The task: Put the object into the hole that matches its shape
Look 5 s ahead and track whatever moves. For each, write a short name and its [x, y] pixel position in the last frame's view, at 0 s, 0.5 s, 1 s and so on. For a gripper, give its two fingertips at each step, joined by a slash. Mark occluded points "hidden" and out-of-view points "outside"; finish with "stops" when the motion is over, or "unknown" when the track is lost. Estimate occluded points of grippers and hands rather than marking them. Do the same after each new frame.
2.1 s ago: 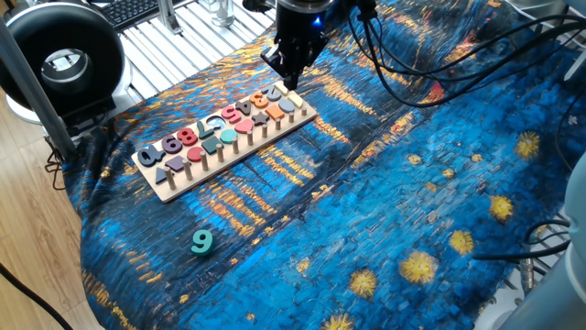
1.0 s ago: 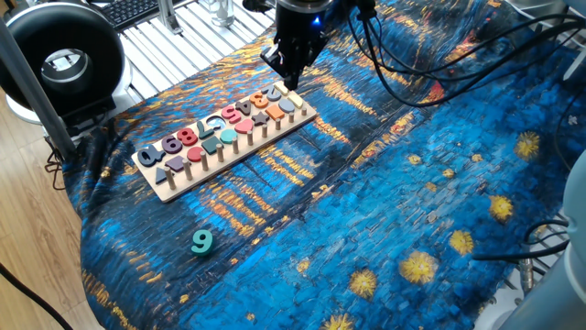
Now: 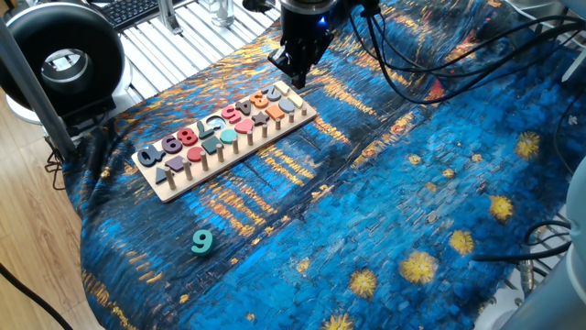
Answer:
gripper: [292, 89]/[301, 84] [288, 91]/[301, 84] [287, 92]/[300, 86] [284, 95]/[297, 89] [274, 101]/[291, 94] [275, 112]/[311, 93] [284, 121]/[294, 116] [293, 119]/[294, 119] [277, 119]/[282, 117] [259, 126]/[270, 121] [257, 133]/[271, 125]

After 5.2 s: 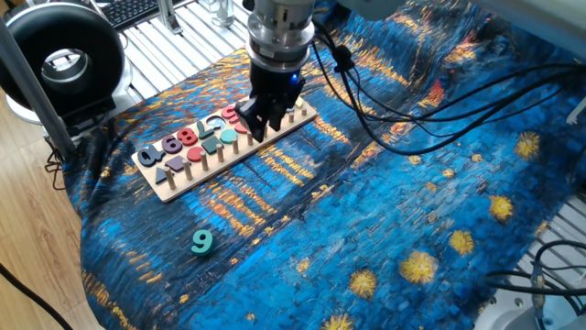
gripper: [253, 141]/[278, 124] [237, 152]/[264, 135] [210, 172]/[239, 156] [203, 183]/[231, 165] [197, 194]/[225, 174] [182, 207]/[211, 187] [182, 214]/[210, 194] [189, 227]/[217, 206] [189, 236]/[218, 216] [187, 243]/[215, 222] [190, 247]/[217, 226]

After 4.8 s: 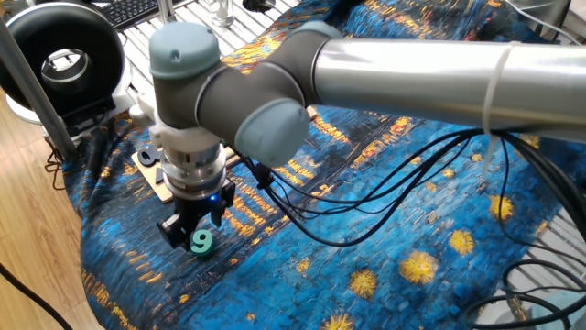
teal number 6 block: [201, 242] [201, 242] [203, 241] [205, 240] [207, 238] [211, 226] [216, 206] [221, 187] [218, 183] [215, 178] [224, 155]
gripper: [188, 245]/[216, 224] [190, 248]/[217, 228] [195, 250]/[220, 231] [198, 250]/[220, 234] [203, 247]/[218, 237] [207, 242]/[217, 236] [217, 221]/[222, 217] [225, 194]/[226, 194] [219, 190]/[221, 189] [218, 186]/[219, 185] [228, 160]/[228, 160]

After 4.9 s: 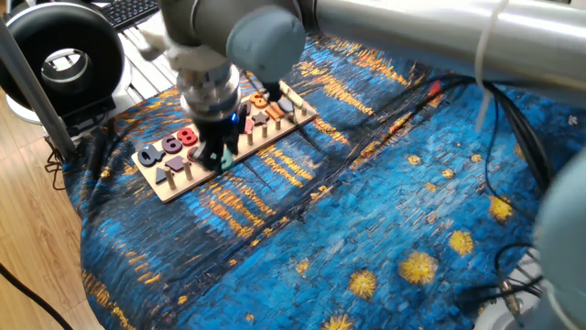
teal number 6 block: [223, 159] [226, 141] [227, 138] [226, 135] [224, 133] [223, 132] [228, 117] [229, 107] [226, 106] [222, 107] [214, 110]
gripper: [225, 167]/[226, 167] [228, 146]/[228, 145] [229, 142]/[229, 142] [228, 139]/[229, 138] [226, 138]/[227, 138] [222, 137]/[222, 136] [229, 125]/[229, 125] [230, 110]/[230, 110] [226, 109]/[226, 109] [223, 110]/[223, 109] [212, 111]/[212, 111]

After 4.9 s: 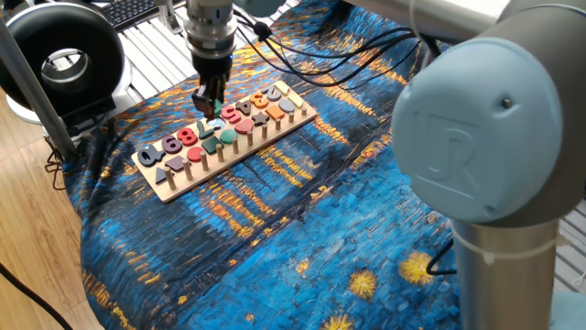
teal number 6 block: [214, 109] [214, 115] [214, 121] stops
gripper: [213, 111]/[214, 111] [209, 113]/[209, 112] [209, 115]/[209, 115] [212, 118]/[212, 118] [215, 119]/[215, 119] [215, 121]/[216, 121] [216, 124]/[216, 122] [214, 127]/[217, 121] stops

